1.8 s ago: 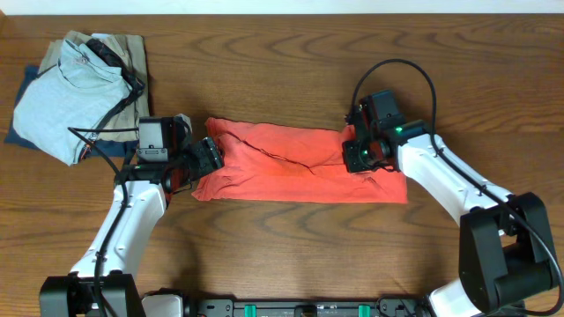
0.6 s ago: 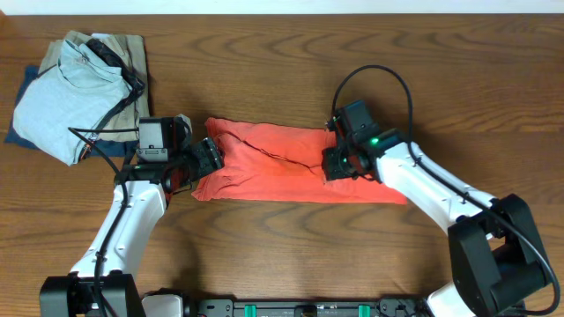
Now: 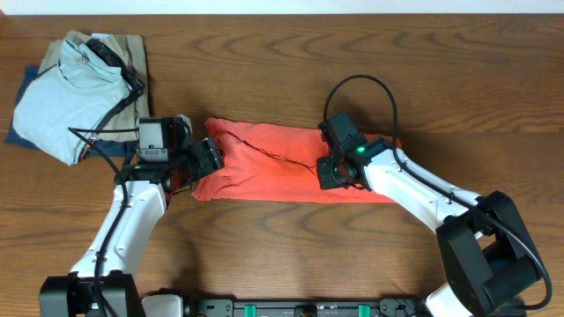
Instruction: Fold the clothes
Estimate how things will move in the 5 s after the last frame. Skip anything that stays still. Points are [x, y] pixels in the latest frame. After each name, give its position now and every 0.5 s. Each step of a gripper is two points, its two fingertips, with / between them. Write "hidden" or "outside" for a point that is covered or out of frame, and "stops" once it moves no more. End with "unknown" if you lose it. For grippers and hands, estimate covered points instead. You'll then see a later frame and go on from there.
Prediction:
robot's right gripper: [330, 175]/[330, 175] [318, 182]/[318, 182] [309, 189]/[316, 186] [320, 179]/[332, 176] [327, 185]/[327, 185] [321, 187]/[326, 185] [355, 156]/[363, 155] [334, 151]/[354, 150] [321, 153]/[333, 153] [329, 144]/[329, 144] [306, 164]/[321, 162]

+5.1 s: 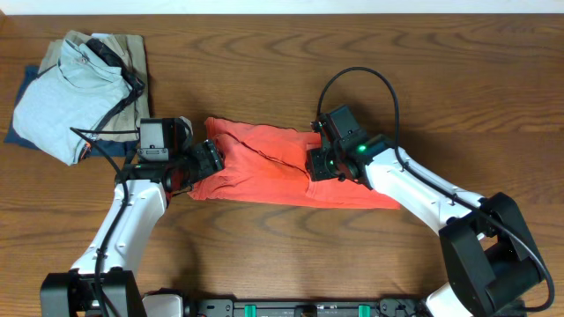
red T-shirt: [296, 167] [296, 167] [296, 167] [293, 168] [290, 168] [290, 168] [293, 167] [306, 163] [315, 161] [312, 161] [300, 159]
robot's left gripper: [197, 166]/[223, 155] [197, 166]/[223, 155] [197, 167]/[223, 155] [197, 167]/[223, 155] [197, 167]/[223, 155] [197, 167]/[223, 155] [197, 167]/[223, 155] [197, 167]/[223, 155] [206, 168]/[238, 158] [230, 154]/[256, 152] [230, 166]/[231, 165]
robot's right gripper: [306, 166]/[324, 163] [343, 153]/[361, 152] [312, 189]/[331, 184] [311, 191]/[319, 189] [309, 187]/[315, 186] [313, 194]/[324, 190] [373, 162]/[377, 162] [385, 151]/[405, 152] [384, 138]/[415, 139] [382, 146]/[413, 147] [389, 152]/[421, 153]

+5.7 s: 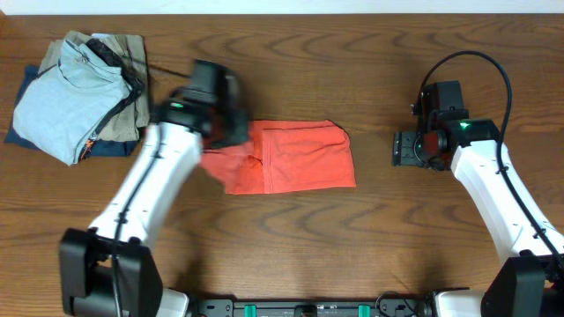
red T-shirt: [282, 157] [300, 157] [308, 156] [306, 154] [306, 153] [306, 153] [306, 153] [306, 153] [306, 153] [310, 153] [312, 153]
robot's left gripper: [240, 132]/[242, 131] [314, 141]/[316, 141] [314, 133]/[335, 132] [268, 121]/[293, 115] [221, 130]/[247, 118] [220, 132]/[246, 120] [219, 134]/[245, 123] [218, 135]/[245, 124] [218, 137]/[245, 126] [218, 137]/[245, 126] [226, 133]/[262, 125]
robot's right gripper: [397, 152]/[430, 154] [398, 155]/[430, 157] [397, 155]/[430, 158] [370, 152]/[399, 150] [301, 174]/[320, 165] [311, 178]/[311, 178] [366, 169]/[374, 169] [329, 144]/[341, 143] [322, 154]/[322, 154] [369, 150]/[371, 150] [371, 150]/[377, 150]

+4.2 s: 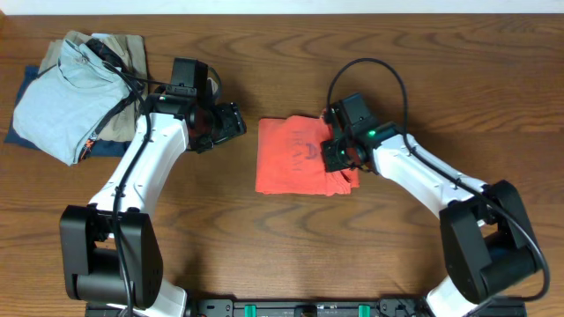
red T-shirt: [307, 153] [312, 153] [312, 153] [320, 156] [284, 145] [191, 127] [99, 109] [58, 102] stops
robot's left gripper: [218, 137]/[245, 126] [216, 138]/[247, 125] [241, 140]/[275, 134] [287, 152]/[297, 150] [247, 122]/[249, 122] [64, 70]/[67, 68] [8, 135]/[28, 105] [52, 104]/[77, 74] [185, 105]/[222, 96] [191, 173]/[232, 166] [198, 170]/[241, 170]
robot's right gripper: [330, 156]/[330, 156] [371, 156]/[376, 156] [372, 144]/[382, 144] [374, 149]/[383, 149] [377, 153]/[387, 154] [377, 153]/[387, 153] [377, 151]/[387, 151] [357, 143]/[399, 144] [353, 128]/[392, 131] [375, 168]/[416, 175] [384, 165]/[426, 169]

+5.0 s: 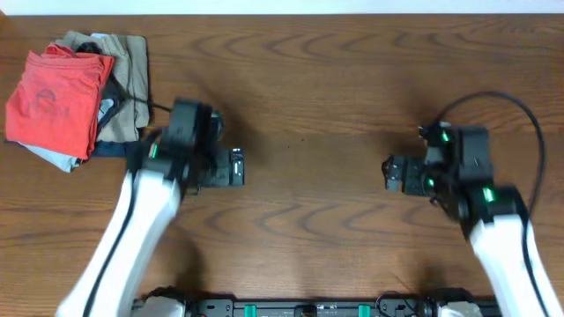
robot's left gripper: [198, 170]/[241, 170] [184, 169]/[232, 177] [181, 177]/[230, 186] [180, 198]/[227, 206] [180, 202]/[227, 210] [180, 202]/[227, 210] [180, 202]/[227, 210] [180, 202]/[227, 210] [179, 202]/[227, 210] [165, 207]/[212, 209] [144, 186]/[189, 179]
robot's right gripper: [384, 165]/[426, 169] [407, 192]/[454, 193] [404, 217]/[450, 219] [407, 226]/[453, 226] [403, 194]/[449, 190] [400, 181]/[448, 173] stops

